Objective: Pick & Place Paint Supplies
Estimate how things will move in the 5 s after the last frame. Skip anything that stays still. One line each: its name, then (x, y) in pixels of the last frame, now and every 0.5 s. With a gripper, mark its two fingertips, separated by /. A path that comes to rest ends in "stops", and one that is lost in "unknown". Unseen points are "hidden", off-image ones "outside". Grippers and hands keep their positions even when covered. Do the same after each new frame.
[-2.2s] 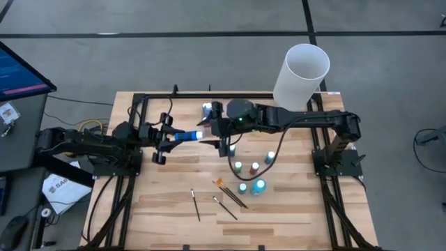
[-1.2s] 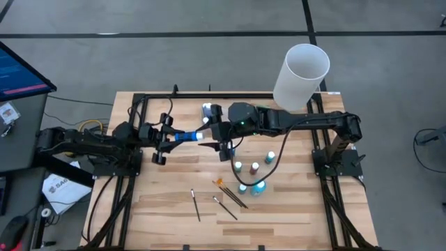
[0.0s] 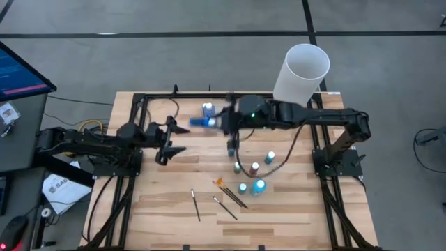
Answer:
dark blue paint bottle: (202, 122) hidden hidden hidden hidden hidden hidden hidden hidden hidden (233, 109)
robot's left gripper: (189, 132)/(186, 147) (195, 140)/(193, 152) (192, 141)/(191, 150) (167, 130)/(167, 131) stops
robot's right gripper: (212, 120)/(212, 113) (238, 100)/(239, 95) (231, 108)/(232, 103) (230, 109)/(231, 104) (232, 114)/(232, 109) (235, 113)/(236, 109) (236, 114)/(236, 109) (235, 113)/(235, 107) (233, 111)/(233, 104) (232, 110)/(233, 101) (222, 105)/(223, 95)

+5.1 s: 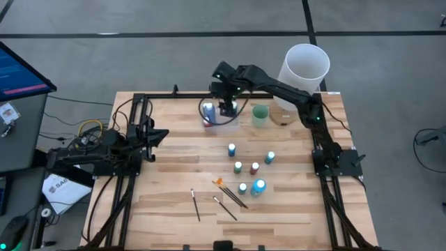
large periwinkle paint bottle: (210, 114) (210, 114) (210, 114) (211, 113) (213, 112) (214, 111) (215, 109) (215, 107) stops
robot's right gripper: (218, 107)/(219, 97) (208, 111)/(208, 101) (206, 108)/(206, 98) (207, 111)/(207, 102) (208, 110)/(208, 103) (210, 109)/(210, 105) (214, 104)/(215, 99) (214, 99)/(215, 95) stops

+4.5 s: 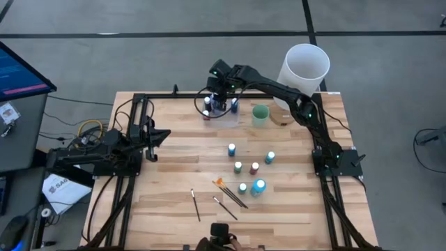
robot's left gripper: (170, 131)/(170, 131) (174, 133)/(174, 133) (164, 126)/(164, 126) (164, 126)/(164, 126) (170, 129)/(170, 129) (175, 132)/(175, 133) (178, 134)/(178, 134) (171, 130)/(171, 130) (161, 124)/(161, 124) stops
robot's right gripper: (213, 99)/(214, 93) (213, 99)/(214, 92) (215, 96)/(218, 86) (239, 113)/(242, 104) (238, 136)/(240, 125) (232, 143)/(233, 132) (230, 148)/(231, 137) stops

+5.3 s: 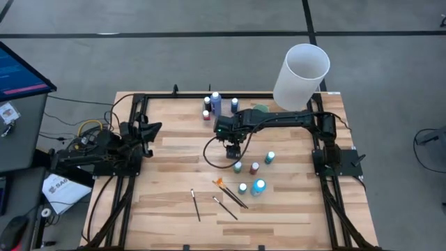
robot's right gripper: (230, 149)/(231, 139) (232, 153)/(233, 142) (231, 151)/(232, 143) (227, 140)/(228, 136) (225, 104)/(226, 100) (227, 99)/(229, 94) (227, 104)/(229, 100) (228, 106)/(229, 102) (227, 102)/(229, 97) (242, 105)/(243, 99) (222, 108)/(224, 104)

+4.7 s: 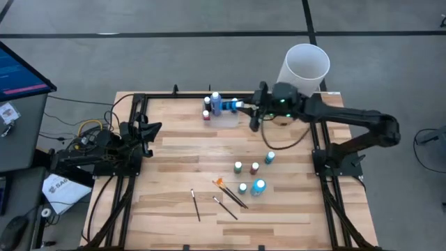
cerulean blue paint bottle: (232, 105) (223, 107) stops
robot's right gripper: (235, 108)/(237, 103) (225, 109)/(226, 105) (224, 110)/(225, 107) (224, 109)/(226, 105) (223, 108)/(225, 103) (223, 109)/(225, 103) (223, 103)/(227, 94) (238, 131)/(242, 122) (234, 163)/(237, 152) (234, 166)/(237, 155) (235, 167)/(238, 157)

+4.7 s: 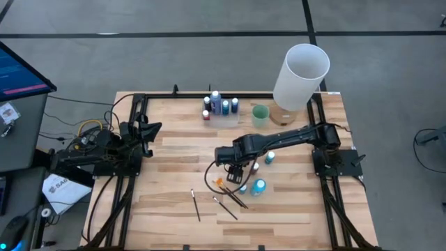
robot's right gripper: (234, 168)/(237, 157) (235, 166)/(238, 158) (237, 161)/(238, 156) (222, 131)/(224, 126) (223, 102)/(226, 99) (224, 108)/(226, 104) (223, 115)/(226, 111) (228, 109)/(230, 106) (227, 107)/(229, 104) (225, 106)/(229, 101) (233, 108)/(239, 103)

